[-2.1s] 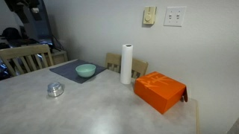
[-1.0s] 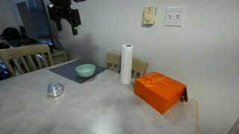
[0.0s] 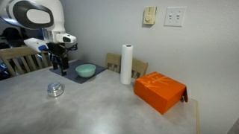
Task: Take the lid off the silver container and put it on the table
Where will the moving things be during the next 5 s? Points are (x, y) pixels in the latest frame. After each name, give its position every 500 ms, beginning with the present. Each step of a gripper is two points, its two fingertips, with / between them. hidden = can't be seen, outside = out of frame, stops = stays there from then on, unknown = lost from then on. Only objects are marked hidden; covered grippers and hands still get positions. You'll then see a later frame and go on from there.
gripper: (65, 75)/(57, 69) (65, 80)/(57, 75) (68, 82)/(59, 78) (64, 82)/(56, 78) (63, 83)/(58, 79) (56, 87)/(51, 82) (55, 85)/(49, 80) (55, 87)/(48, 82) (57, 91)/(49, 86) (58, 89)/(50, 85) (57, 88)/(51, 85)

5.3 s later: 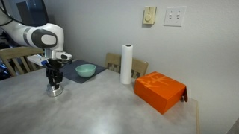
round silver lid: (53, 86) (59, 79) (64, 73) (74, 83) (75, 92) (76, 95) stops
gripper: (57, 88)/(52, 85) (58, 81)/(53, 78) (69, 75)/(64, 72) (79, 85)/(74, 80) (79, 96)/(74, 91) (81, 98)/(76, 93) (80, 100)/(75, 95) (80, 100)/(75, 94) (81, 100)/(74, 93) (73, 90)/(66, 86) (63, 78)/(57, 76)

